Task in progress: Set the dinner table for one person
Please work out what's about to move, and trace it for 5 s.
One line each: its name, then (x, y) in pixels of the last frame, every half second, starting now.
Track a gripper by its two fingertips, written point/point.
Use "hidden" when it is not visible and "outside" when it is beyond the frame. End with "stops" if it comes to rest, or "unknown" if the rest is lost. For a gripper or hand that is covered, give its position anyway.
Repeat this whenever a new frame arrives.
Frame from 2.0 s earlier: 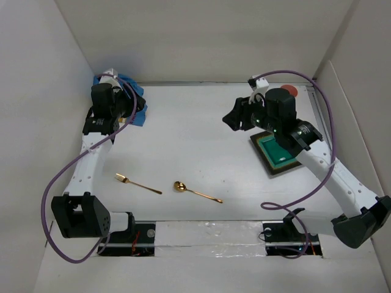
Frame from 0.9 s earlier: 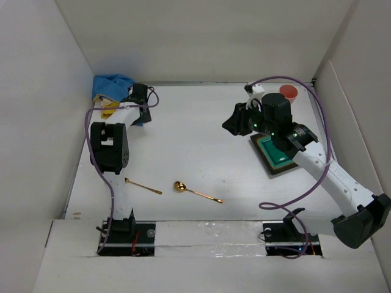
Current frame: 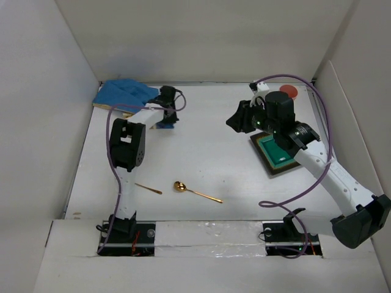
blue Pikachu placemat: (132, 103) (179, 120) (179, 120) (179, 120) (179, 120) (179, 120) (179, 120) (179, 120) (180, 117) (184, 107) (187, 99)
robot's left gripper: (172, 123)/(174, 123) (191, 125)/(202, 123) (179, 149)/(190, 141) (184, 141)/(191, 131) (182, 137)/(185, 133) (177, 132)/(178, 131) (172, 130)/(174, 129) (170, 130)/(171, 129) (157, 116)/(159, 114) (116, 57)/(118, 55) (132, 64)/(133, 62)
robot's right gripper: (226, 121)/(231, 120) (237, 118)/(237, 118) (230, 126)/(236, 126) (226, 135)/(232, 134) (225, 137)/(231, 137) (215, 147)/(224, 148) (209, 148)/(216, 148) (214, 147)/(221, 148) (220, 140)/(220, 140) (262, 77)/(262, 77) (247, 63)/(247, 63)

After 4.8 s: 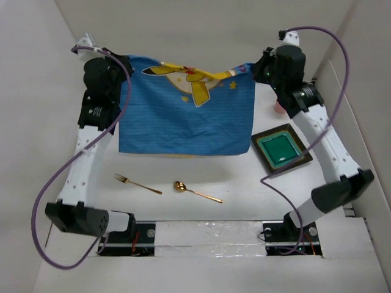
blue Pikachu placemat: (186, 109) (188, 80) (192, 96) (195, 127) (195, 134) (194, 137) stops
square green plate: (281, 150) (281, 150) (281, 150) (281, 150) (281, 150) (281, 150) (281, 150) (281, 150) (281, 149) (285, 145) (284, 129)
robot's left gripper: (124, 57)/(126, 56) (120, 62)/(122, 60) (143, 128)/(144, 126) (146, 147)/(147, 146) (144, 159)/(145, 158) (141, 166)/(146, 162) (133, 136)/(137, 133) (146, 151)/(149, 150) (148, 150)/(154, 147) (148, 149)/(154, 146) (151, 145)/(157, 142)
robot's right gripper: (254, 65)/(254, 65) (250, 52)/(250, 52) (245, 131)/(245, 131) (244, 152)/(244, 152) (245, 162)/(245, 162) (244, 166)/(245, 166) (261, 138)/(263, 139) (288, 159)/(294, 170) (286, 156)/(289, 167) (290, 160)/(290, 162) (300, 130)/(301, 131)

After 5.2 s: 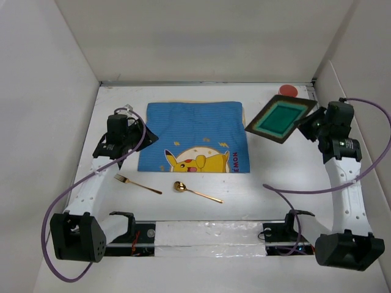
square green plate: (280, 118) (205, 119) (188, 126) (187, 135) (188, 140) stops
robot's left gripper: (151, 141)/(157, 137) (150, 126)/(158, 122) (150, 129)/(158, 125) (150, 131)/(158, 127) (150, 133)/(158, 130) (151, 135)/(159, 131) (151, 138)/(159, 134) (150, 139)/(158, 135) stops
robot's right gripper: (295, 121)/(295, 122) (224, 116)/(225, 116) (205, 123)/(206, 124) (205, 136)/(205, 136) (204, 140)/(207, 143) (206, 140)/(210, 143) (206, 135)/(211, 138) (222, 130)/(222, 130) (289, 80)/(297, 86) (294, 99)/(301, 104) (293, 92)/(293, 92)

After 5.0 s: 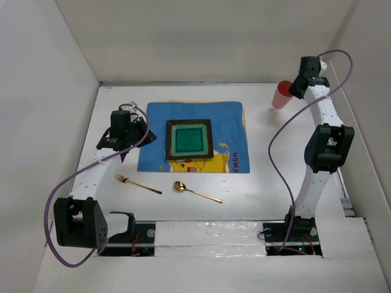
pink cup: (283, 95) (229, 95) (230, 104) stops
gold spoon: (197, 192) (197, 192) (197, 192) (197, 192) (197, 192) (197, 192) (197, 192) (198, 195) (219, 140) (225, 141) (223, 143)
robot's left gripper: (152, 138)/(156, 136) (152, 137)/(157, 136) (152, 137)/(157, 135) (150, 134)/(157, 131) (146, 111)/(154, 108) (147, 102)/(156, 99) (145, 107)/(154, 104) (144, 109)/(153, 107) (143, 110)/(153, 107) (143, 125)/(147, 122) (136, 152)/(139, 149)
robot's right gripper: (295, 94)/(295, 94) (241, 91)/(241, 91) (239, 101)/(239, 101) (236, 96)/(246, 98) (227, 116)/(227, 116) (197, 188)/(205, 180) (193, 195)/(200, 187) (194, 192)/(194, 192) (219, 132)/(219, 132) (226, 138)/(226, 138) (221, 137)/(229, 139)

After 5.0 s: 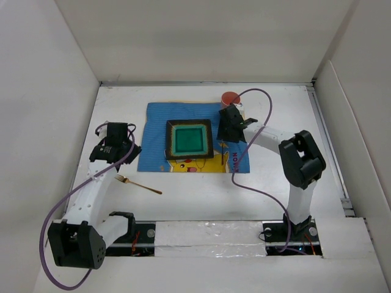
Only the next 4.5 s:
gold fork: (138, 184) (138, 184) (138, 184) (140, 182) (134, 153) (153, 130) (159, 138) (158, 143) stops
robot's left gripper: (135, 154)/(139, 151) (135, 183)/(140, 175) (135, 187)/(139, 179) (138, 182)/(139, 180) (130, 150)/(131, 149) (152, 125)/(154, 125) (158, 134)/(160, 134) (157, 138)/(159, 138) (151, 131)/(164, 132) (123, 82)/(150, 73)
robot's right gripper: (220, 137)/(229, 139) (213, 133)/(226, 134) (223, 128)/(236, 129) (231, 124)/(243, 126) (233, 125)/(243, 126) (237, 125)/(243, 126) (242, 131)/(251, 133) (243, 135)/(252, 137) (244, 135)/(251, 136) (267, 83)/(271, 84)

